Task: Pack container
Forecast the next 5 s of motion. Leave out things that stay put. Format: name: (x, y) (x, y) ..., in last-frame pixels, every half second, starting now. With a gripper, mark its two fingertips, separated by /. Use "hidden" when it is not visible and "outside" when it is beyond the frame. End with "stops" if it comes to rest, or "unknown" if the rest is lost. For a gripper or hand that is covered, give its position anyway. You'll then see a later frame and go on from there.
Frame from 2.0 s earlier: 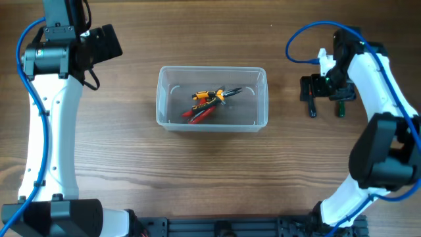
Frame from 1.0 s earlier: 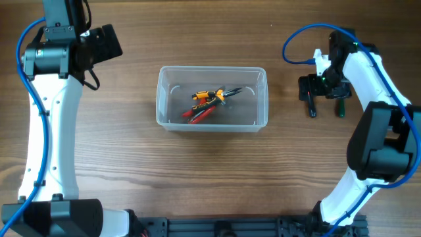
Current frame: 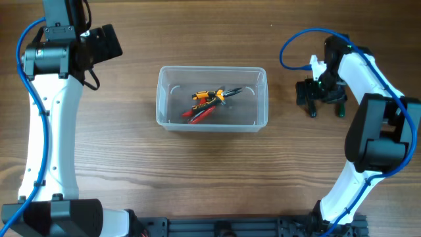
black and red screwdriver: (310, 97) (310, 97) (310, 97) (310, 97) (310, 97) (310, 97) (310, 97) (311, 97) (311, 97) (312, 88) (284, 73)
robot's right gripper: (299, 104)/(326, 102) (300, 107)/(323, 105) (306, 106)/(318, 104) (308, 105)/(315, 104) (308, 105)/(315, 104) (306, 106)/(318, 104) (305, 104)/(318, 103) (305, 105)/(318, 104) (310, 105)/(313, 104) (310, 100)/(313, 99) (308, 56)/(312, 55)

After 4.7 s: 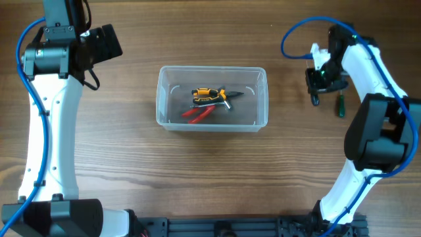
black and red screwdriver: (312, 84) (269, 68) (231, 62) (215, 89) (215, 105) (214, 109) stops
robot's right gripper: (311, 90)/(314, 89) (294, 42)/(297, 40) (226, 75)/(228, 71) (219, 97)/(221, 94) (220, 112)/(224, 105) (218, 111)/(222, 105) (283, 44)/(295, 38) (368, 67)/(384, 69) (338, 104)/(352, 106) (338, 102)/(350, 104) (334, 108)/(346, 109)

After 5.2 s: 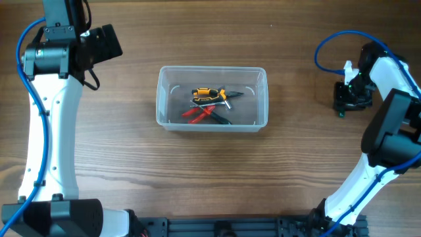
green screwdriver: (341, 99) (341, 71) (340, 42) hidden hidden (233, 99) (239, 99) stops
robot's right gripper: (335, 108)/(345, 109) (337, 109)/(341, 109) (336, 72)/(339, 72) (284, 37)/(288, 35) (233, 77)/(235, 73) (234, 107)/(236, 104) (232, 110)/(237, 102) (218, 83)/(224, 74) outside outside outside

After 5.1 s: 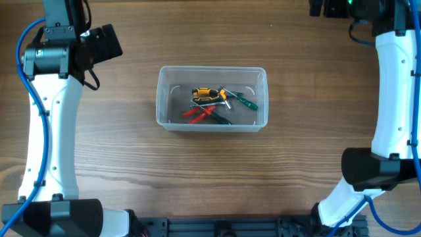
robot's right gripper: outside outside outside (374, 105)/outside (320, 109)/(365, 106) (311, 114)/(351, 112) (303, 118)/(340, 116) (301, 121)/(337, 119) stops

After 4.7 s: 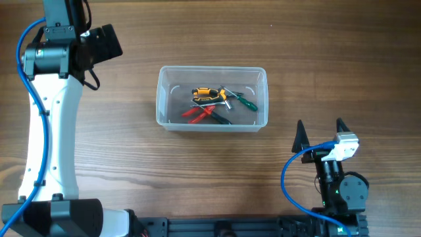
robot's left gripper: (72, 52)/(110, 41) (71, 51)/(110, 40) (47, 1)/outside outside/(28, 21) (45, 112)/(80, 93) (83, 130)/(107, 114) (94, 134)/(118, 120) (99, 135)/(122, 122) (98, 131)/(132, 126) (101, 129)/(137, 128) (101, 129)/(137, 128)

